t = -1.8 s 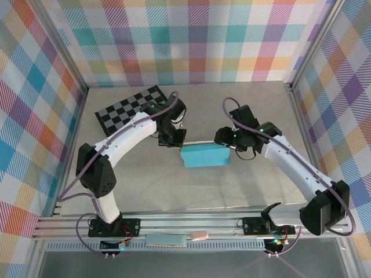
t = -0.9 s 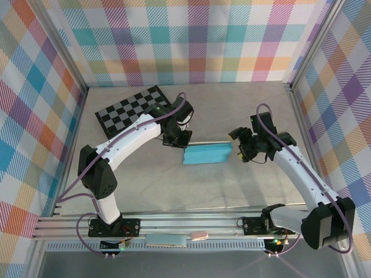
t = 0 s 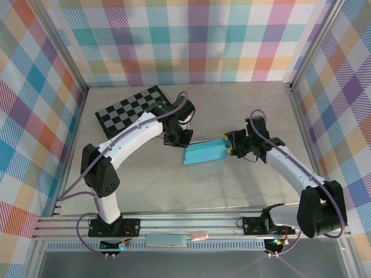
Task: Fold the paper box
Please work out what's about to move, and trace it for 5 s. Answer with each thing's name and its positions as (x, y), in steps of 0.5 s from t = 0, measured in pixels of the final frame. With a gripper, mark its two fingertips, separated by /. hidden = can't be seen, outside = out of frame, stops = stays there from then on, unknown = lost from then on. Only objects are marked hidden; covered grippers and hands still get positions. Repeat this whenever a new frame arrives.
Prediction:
robot's left gripper: (184, 147)/(184, 147) (186, 148)/(186, 148) (188, 147)/(188, 147) (188, 148)/(189, 148) (188, 150)/(190, 149) (183, 150)/(188, 150) (185, 148)/(185, 148) (185, 146)/(185, 146) (186, 147)/(186, 147) (176, 144)/(187, 135) (185, 149)/(186, 134)

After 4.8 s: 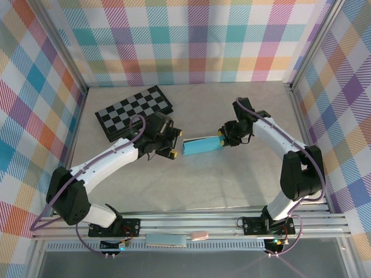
robot's left gripper: (176, 151)/(180, 136) (189, 151)/(190, 136) (188, 148)/(189, 140) (185, 155)/(187, 140) (186, 148)/(186, 142) (175, 145)/(176, 133) (182, 141)/(183, 130) (185, 141)/(186, 131) (187, 139)/(188, 131) (179, 148)/(185, 135) (168, 132)/(180, 130)

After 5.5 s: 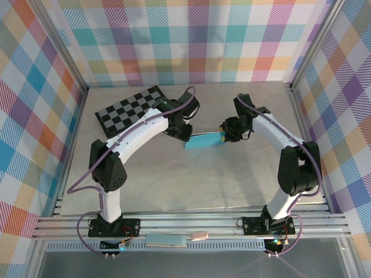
light blue paper box: (205, 140) (205, 140) (205, 140) (205, 140) (204, 141) (204, 141) (204, 140) (202, 140) (201, 139) (204, 136) (215, 143)
robot's left gripper: (178, 135)/(185, 137) (180, 137)/(185, 139) (184, 138)/(185, 138) (186, 140)/(186, 140) (185, 139)/(185, 139) (186, 139)/(186, 139) (186, 140)/(186, 140) (187, 142)/(187, 142) (184, 143)/(184, 143) (185, 140)/(186, 140) (189, 136)/(189, 136)
robot's right gripper: (221, 134)/(222, 138) (220, 134)/(222, 138) (220, 134)/(222, 138) (221, 134)/(222, 138) (219, 134)/(221, 138) (219, 133)/(221, 137) (218, 132)/(220, 137) (211, 135)/(215, 144) (205, 130)/(209, 139) (207, 125)/(214, 139) (215, 124)/(221, 139)

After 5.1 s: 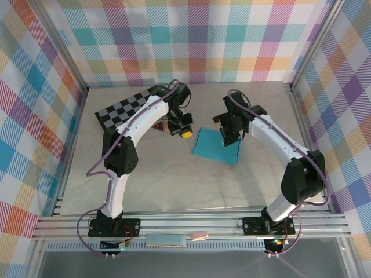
light blue paper box: (217, 145) (217, 145) (216, 146) (216, 147) (213, 147) (209, 144) (207, 141) (212, 145) (213, 148) (211, 144) (205, 153)
robot's left gripper: (189, 136)/(189, 136) (185, 142)/(192, 139) (194, 139)/(201, 137) (197, 143)/(198, 143) (191, 146)/(191, 146) (188, 145)/(188, 145) (193, 128)/(200, 133) (199, 141)/(202, 154) (201, 146)/(203, 154) (203, 144)/(204, 149) (197, 153)/(198, 157)
robot's right gripper: (216, 125)/(223, 140) (236, 141)/(247, 153) (233, 147)/(243, 158) (233, 148)/(243, 158) (229, 145)/(239, 156) (214, 137)/(218, 143) (217, 133)/(218, 139) (219, 142)/(221, 148) (220, 145)/(221, 151) (228, 129)/(233, 145) (222, 129)/(228, 147)

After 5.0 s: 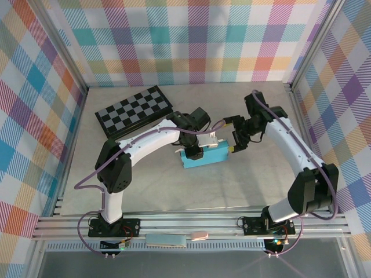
robot's right gripper: (222, 129)/(228, 147) (223, 141)/(229, 155) (229, 137)/(233, 148) (230, 135)/(233, 145) (228, 135)/(229, 142) (228, 139)/(229, 144) (228, 142)/(229, 146) (228, 136)/(233, 149) (221, 138)/(228, 153) (218, 139)/(223, 150) (217, 143)/(223, 154)

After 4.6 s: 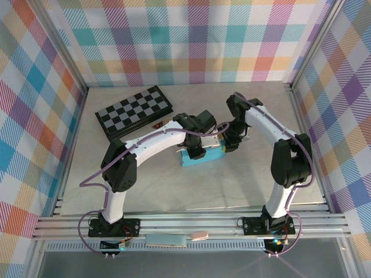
robot's left gripper: (197, 152)/(199, 156) (198, 151)/(199, 155) (197, 148)/(200, 155) (187, 135)/(195, 141) (179, 153)/(183, 156) (181, 156)/(182, 156) (181, 154)/(185, 155) (181, 155)/(182, 156) (179, 157)/(182, 158) stops

